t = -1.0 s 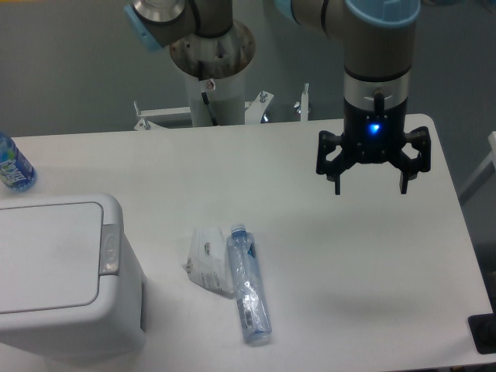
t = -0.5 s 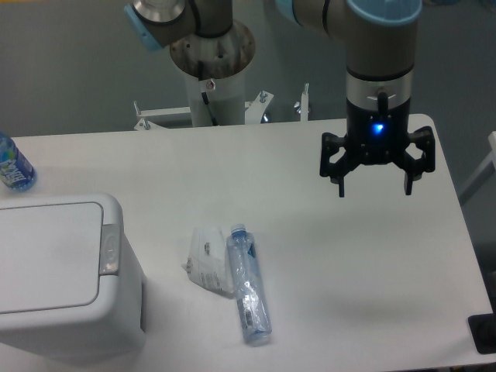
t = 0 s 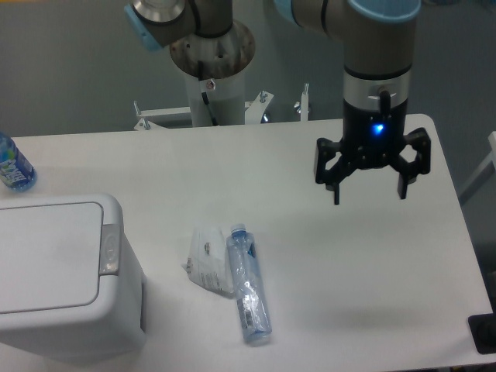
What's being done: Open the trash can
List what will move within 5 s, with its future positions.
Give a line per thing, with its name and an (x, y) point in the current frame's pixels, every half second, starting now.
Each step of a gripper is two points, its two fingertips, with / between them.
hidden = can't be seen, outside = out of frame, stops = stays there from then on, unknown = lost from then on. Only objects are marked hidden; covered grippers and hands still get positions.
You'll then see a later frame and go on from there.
gripper: (401, 194)/(340, 199) (316, 222)/(256, 226) (237, 232)/(177, 234) (199, 237)/(137, 236) (185, 242)/(123, 239) (183, 247)/(121, 244) (181, 249)/(119, 247) (180, 249)/(119, 246) stops

